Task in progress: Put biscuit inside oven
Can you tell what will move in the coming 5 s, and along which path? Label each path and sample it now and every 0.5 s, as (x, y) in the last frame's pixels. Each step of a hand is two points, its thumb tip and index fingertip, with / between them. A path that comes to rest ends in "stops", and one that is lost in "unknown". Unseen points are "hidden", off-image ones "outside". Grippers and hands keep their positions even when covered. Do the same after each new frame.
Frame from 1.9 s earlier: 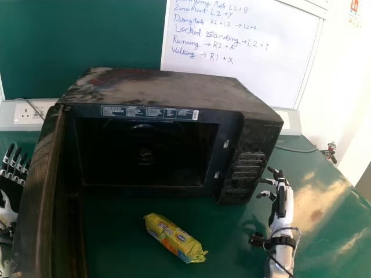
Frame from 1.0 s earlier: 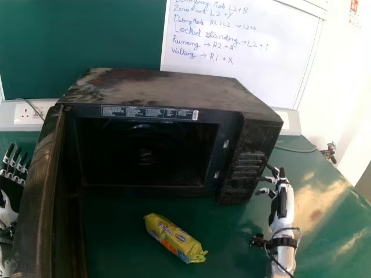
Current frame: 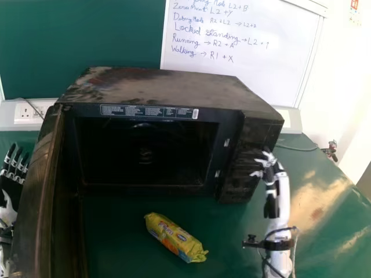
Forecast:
right robot hand: (271, 195)/(268, 169) (231, 201)/(232, 170) (201, 208)/(206, 174) (189, 217)/(196, 180) (176, 225)/(186, 186) (168, 235)/(178, 200) (163, 244)/(173, 209) (162, 252)/(175, 215) (166, 253)/(179, 216) (170, 253)/(183, 216) (167, 255)/(182, 219)

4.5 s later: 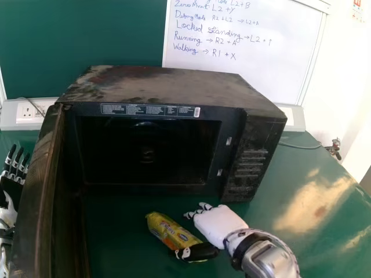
yellow biscuit packet: (175, 238) (175, 238) (175, 238) (175, 238) (175, 238) (176, 236) (177, 233) (176, 233) (178, 232) (177, 219) (177, 209)
right robot hand: (170, 253)/(183, 216) (167, 255)/(182, 219) (165, 257)/(181, 222) (164, 258)/(180, 223) (163, 257)/(179, 222) (163, 249)/(178, 220) (165, 235)/(177, 218) (164, 235)/(176, 217) (166, 235)/(179, 217) (166, 223)/(179, 206) (167, 213)/(180, 196)

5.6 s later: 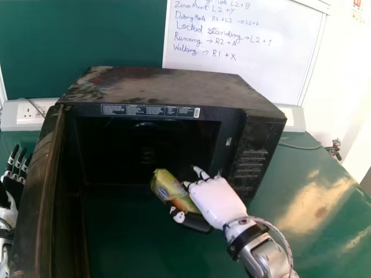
yellow biscuit packet: (178, 198) (174, 188) (170, 178) (166, 174) (165, 172) (166, 171) (165, 166) (164, 163) (162, 160) (159, 155) (157, 151)
right robot hand: (168, 203)/(181, 185) (163, 194)/(177, 175) (160, 185)/(174, 166) (156, 180)/(169, 162) (156, 177)/(169, 160) (157, 174)/(170, 157) (156, 168)/(169, 152) (155, 165)/(168, 149) (153, 161)/(166, 146) (150, 157)/(163, 142) (147, 152)/(160, 138)

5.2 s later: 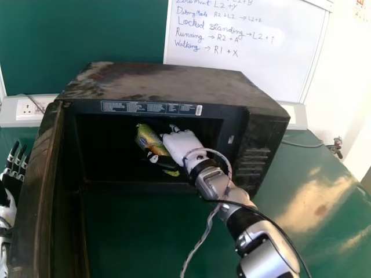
yellow biscuit packet: (156, 149) (158, 147) (160, 145) (161, 144) (162, 144) (157, 153) (153, 160) stops
right robot hand: (146, 150)/(159, 136) (148, 148)/(162, 134) (150, 146)/(164, 133) (151, 145)/(165, 131) (152, 145)/(166, 131) (147, 154)/(165, 132) (141, 161)/(162, 132) (134, 158)/(155, 127) (139, 168)/(158, 134) (149, 173)/(168, 140) (159, 177)/(177, 145)

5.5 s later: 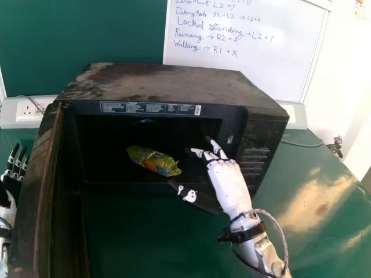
yellow biscuit packet: (153, 160) (153, 160) (153, 160) (153, 163) (151, 164) (147, 164) (146, 164) (146, 164) (147, 164) (150, 164) hidden
black microwave oven door: (48, 204) (48, 204) (48, 204) (48, 204) (48, 204) (48, 204) (48, 204) (48, 204) (71, 203) (111, 194) (127, 177)
left robot hand: (1, 180)/(18, 143) (1, 180)/(19, 144) (2, 180)/(20, 144) (1, 180)/(20, 144) (1, 181)/(18, 144) (0, 183)/(17, 144) (0, 184)/(21, 142) (0, 185)/(26, 138) (0, 186)/(30, 137) (1, 184)/(35, 139) (3, 177)/(44, 142)
right robot hand: (169, 182)/(186, 151) (190, 183)/(203, 159) (213, 180)/(219, 164) (247, 182)/(248, 169) (275, 186)/(275, 169) (287, 187)/(288, 168) (289, 187)/(290, 169) (287, 186)/(288, 169) (285, 187)/(286, 170) stops

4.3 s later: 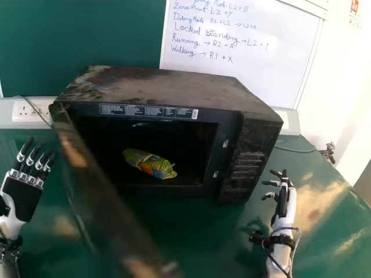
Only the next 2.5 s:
black microwave oven door: (104, 202) (121, 184) (137, 166) (147, 155) stops
left robot hand: (0, 186)/(32, 137) (2, 180)/(41, 141) (4, 173)/(49, 144) (5, 167)/(52, 146) (4, 164)/(46, 145) (2, 161)/(41, 144)

